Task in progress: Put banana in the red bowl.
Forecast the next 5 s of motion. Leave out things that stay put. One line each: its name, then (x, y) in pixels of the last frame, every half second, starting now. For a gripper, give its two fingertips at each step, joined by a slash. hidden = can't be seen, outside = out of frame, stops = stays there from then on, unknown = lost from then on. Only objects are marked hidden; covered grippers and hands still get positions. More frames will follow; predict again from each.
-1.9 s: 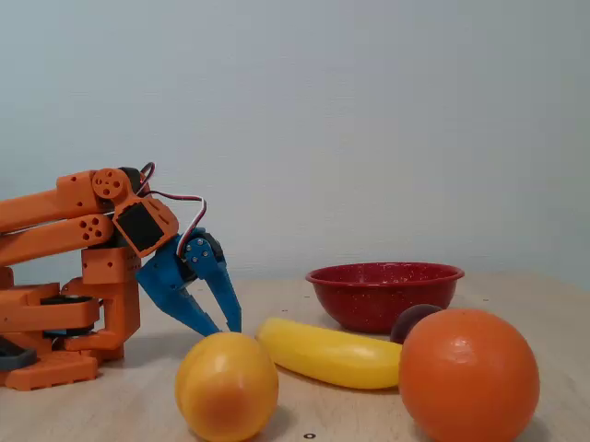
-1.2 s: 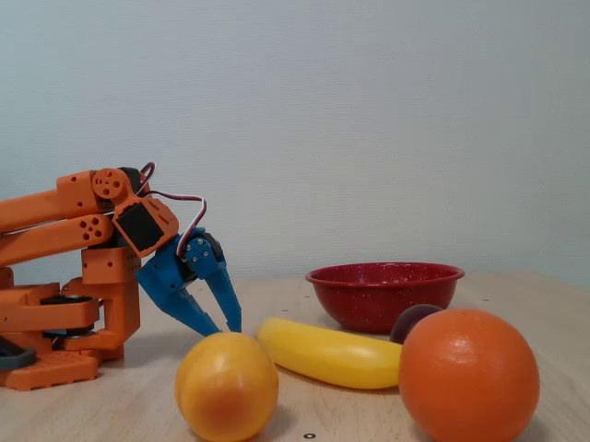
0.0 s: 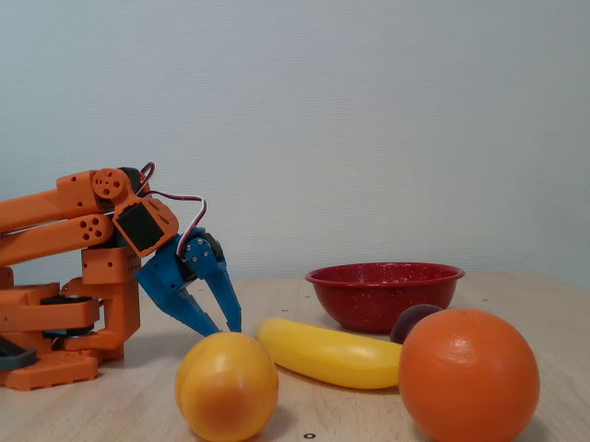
gripper: (224, 369)/(224, 369) (225, 372)/(241, 362) (224, 369)/(224, 369) (226, 366)/(226, 366) (224, 330)/(224, 330) (203, 316)/(203, 316) (225, 311)/(269, 302) (232, 326)/(310, 323) (258, 365)/(332, 359) (293, 375)/(365, 360) (312, 384)/(375, 362)

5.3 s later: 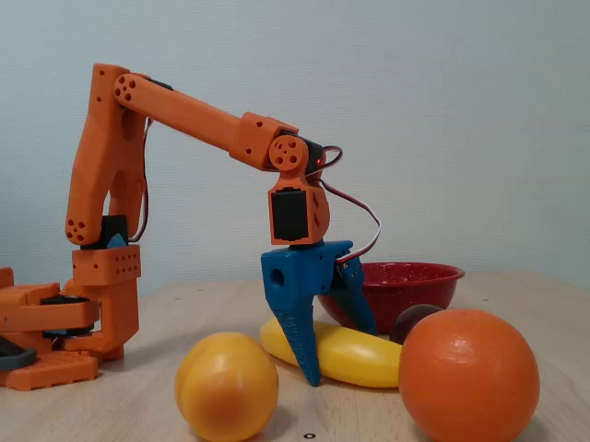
yellow banana: (342, 355) (339, 356) (336, 357) (335, 359) (335, 357) (336, 352) (338, 347) (346, 261) (334, 205) (350, 201) (375, 206)
gripper: (314, 388)/(368, 367) (299, 394)/(349, 375) (261, 392)/(315, 374) (277, 394)/(314, 382) (279, 393)/(311, 383) (277, 385)/(309, 375) (285, 373)/(320, 365) (302, 290)/(340, 279) (282, 254)/(319, 240) (340, 252)/(363, 236) (361, 233)/(375, 219)

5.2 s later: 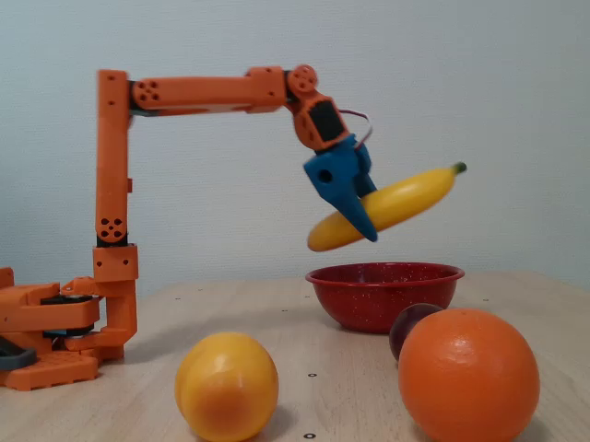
yellow banana: (384, 208) (388, 230) (388, 251) (377, 264) (370, 268) stops
gripper: (375, 238)/(385, 225) (380, 269)/(392, 257) (372, 273)/(386, 262) (377, 273)/(395, 257) (391, 252)/(392, 251) (397, 227)/(397, 227) (355, 227)/(355, 227) (281, 273)/(281, 273) (241, 329)/(241, 329) (241, 345)/(241, 345) (216, 365)/(216, 365)

